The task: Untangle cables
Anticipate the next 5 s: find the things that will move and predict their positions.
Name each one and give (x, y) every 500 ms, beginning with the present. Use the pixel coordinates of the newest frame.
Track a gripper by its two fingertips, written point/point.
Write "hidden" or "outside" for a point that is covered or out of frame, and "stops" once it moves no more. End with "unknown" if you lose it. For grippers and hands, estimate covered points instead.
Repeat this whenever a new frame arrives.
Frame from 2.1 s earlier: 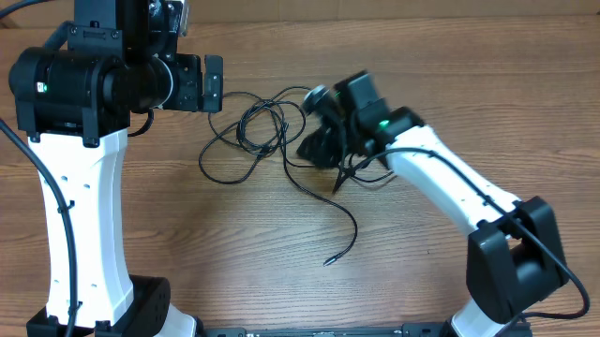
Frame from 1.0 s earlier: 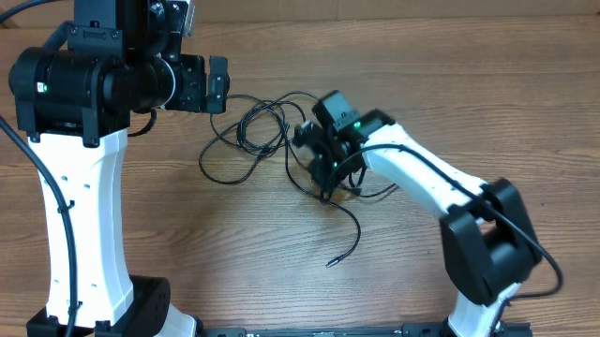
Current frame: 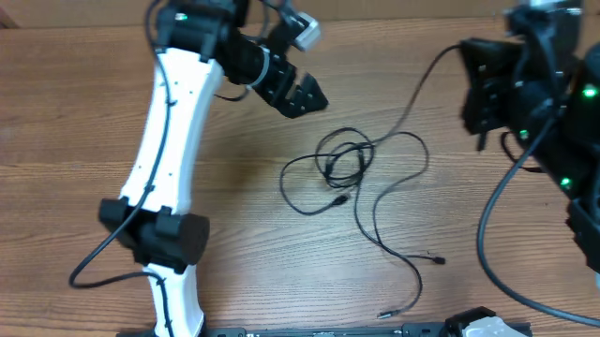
black cable with silver plugs: (367, 197) (370, 200) (371, 200) (371, 200) (371, 200) (371, 200) (371, 200) (371, 200) (371, 200) (368, 188) (364, 173)
black cable with metal-tipped USB plug: (386, 126) (380, 180) (379, 191) (379, 191) (379, 191) (379, 191) (379, 191) (379, 191) (379, 191) (375, 181) (370, 170)
robot's left gripper: (298, 80)/(327, 104) (298, 69)/(330, 95) (208, 49)/(267, 74) (208, 65)/(265, 85) (206, 69)/(263, 88) (209, 70)/(265, 89) (209, 70)/(265, 89) (209, 71)/(265, 89) (209, 72)/(265, 91) stops
robot's right gripper: (468, 45)/(469, 45) (396, 62)/(450, 70) (329, 112)/(359, 131) (319, 158)/(341, 177) (324, 153)/(347, 174) (345, 144)/(366, 166) (340, 145)/(360, 166) (340, 155)/(358, 175) (334, 151)/(352, 171) (337, 160)/(346, 169) (336, 125)/(336, 126)

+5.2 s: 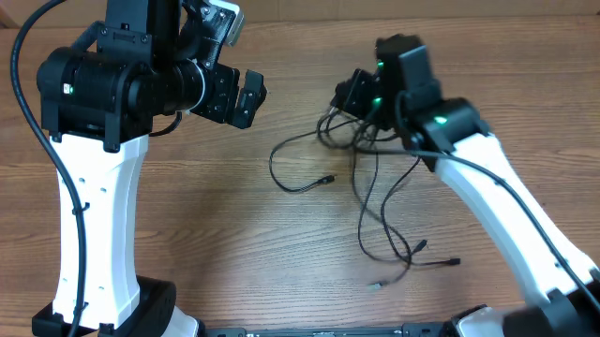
black cable with silver plugs: (362, 167) (366, 165) (367, 165) (367, 165) (367, 165) (364, 166) (338, 132) (288, 98) (245, 103) (221, 80) (262, 100)
black cable with black plugs: (358, 183) (358, 180) (358, 180) (358, 180) (358, 180) (356, 181) (347, 176) (329, 163) (319, 157) stops
black cable with metal-tipped USB plug: (367, 165) (368, 162) (367, 161) (367, 161) (367, 161) (365, 162) (352, 152) (337, 135) stops
robot's left gripper: (208, 76)/(264, 95) (209, 73)/(264, 94) (233, 66)/(283, 85) (315, 100)/(345, 117) (326, 102)/(346, 114) (343, 122)/(344, 123) (323, 82)/(323, 82) (263, 19)/(263, 19) outside outside outside
robot's right gripper: (343, 90)/(343, 90) (352, 49)/(362, 50) (376, 43)/(431, 52) (378, 62)/(432, 72) (388, 72)/(444, 80) (392, 85)/(449, 92) (391, 80)/(448, 85) (330, 77)/(375, 68) (284, 78)/(315, 33) (238, 89)/(259, 34) (224, 89)/(243, 39)

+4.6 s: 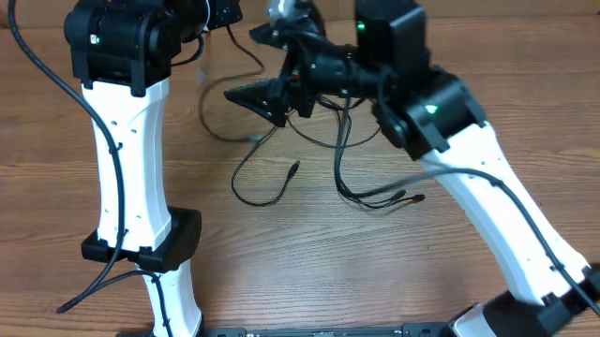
black cable with silver plugs: (225, 86) (272, 103) (239, 91) (258, 124) hidden hidden (547, 129) hidden (569, 86) (566, 82) (564, 82)
robot's left gripper: outside outside (223, 0)/(223, 0) (193, 15)/(251, 2) (192, 28)/(255, 40) (231, 37)/(289, 62) (275, 49)/(329, 86) (275, 49)/(329, 86) (275, 49)/(329, 86) (276, 57)/(329, 91) (279, 65)/(330, 96)
robot's right gripper: (231, 92)/(251, 39) (223, 88)/(243, 38) (218, 87)/(236, 42) (241, 49)/(241, 49) outside outside outside outside outside outside outside

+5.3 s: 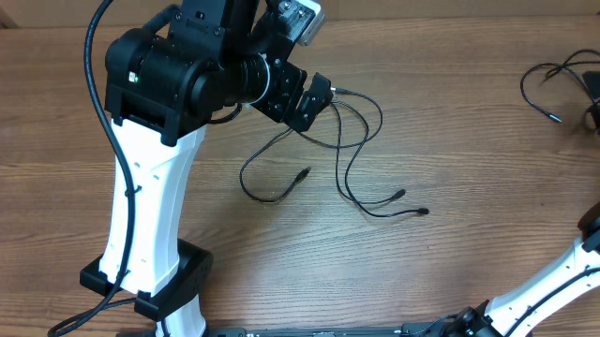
black cable with silver plugs: (564, 82) (562, 90) (560, 97) stops
robot's left gripper: (278, 68)/(330, 98) (266, 59)/(320, 89) (255, 52)/(311, 81) (253, 51)/(309, 80) (245, 53)/(302, 82) (243, 51)/(300, 80) (227, 42)/(287, 69) (195, 34)/(259, 60) (193, 34)/(257, 60) (199, 40)/(261, 66) (203, 43)/(265, 70)
robot's right gripper: (590, 71)/(597, 101) outside outside outside outside outside outside (322, 15)/outside (302, 77)/(331, 63) (304, 93)/(335, 116) (277, 93)/(298, 126)

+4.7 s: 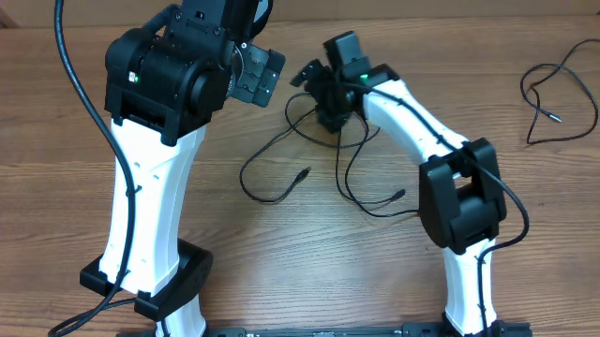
black cable with black plugs: (323, 161) (323, 162) (323, 162) (322, 164) (327, 136) (338, 97) (363, 70) (406, 68) (459, 51) hidden hidden
black cable with metal-tipped USB plug: (339, 133) (339, 133) (339, 133) (339, 133) (339, 130) (341, 123) (344, 117) stops
robot's left gripper: (198, 42)/(261, 68) (206, 44)/(268, 71) (212, 46)/(273, 73) (212, 46)/(273, 73) (212, 46)/(273, 73) (213, 46)/(273, 73) (212, 45)/(272, 73) stops
robot's right gripper: (292, 84)/(317, 116) (280, 100)/(297, 133) (290, 132)/(293, 139) (289, 139)/(289, 139) (297, 106)/(297, 106) (330, 28)/(330, 28) outside outside outside outside outside

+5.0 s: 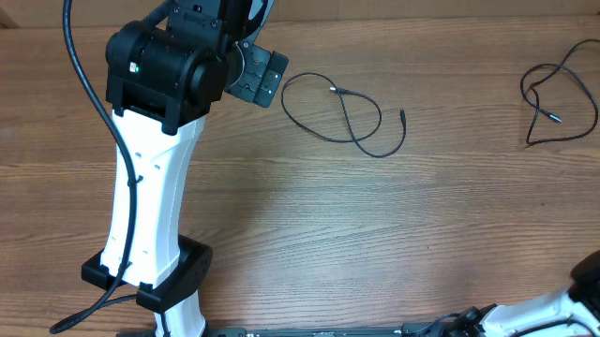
black cable with black plugs: hidden (589, 161) (575, 153) (563, 143) (557, 134) stops
robot's right gripper: outside outside outside outside outside (426, 45)/(462, 35) (303, 115)/(324, 98) (329, 102)/(358, 91) (331, 108)/(355, 101) (326, 117)/(348, 109) (340, 129)/(340, 129)

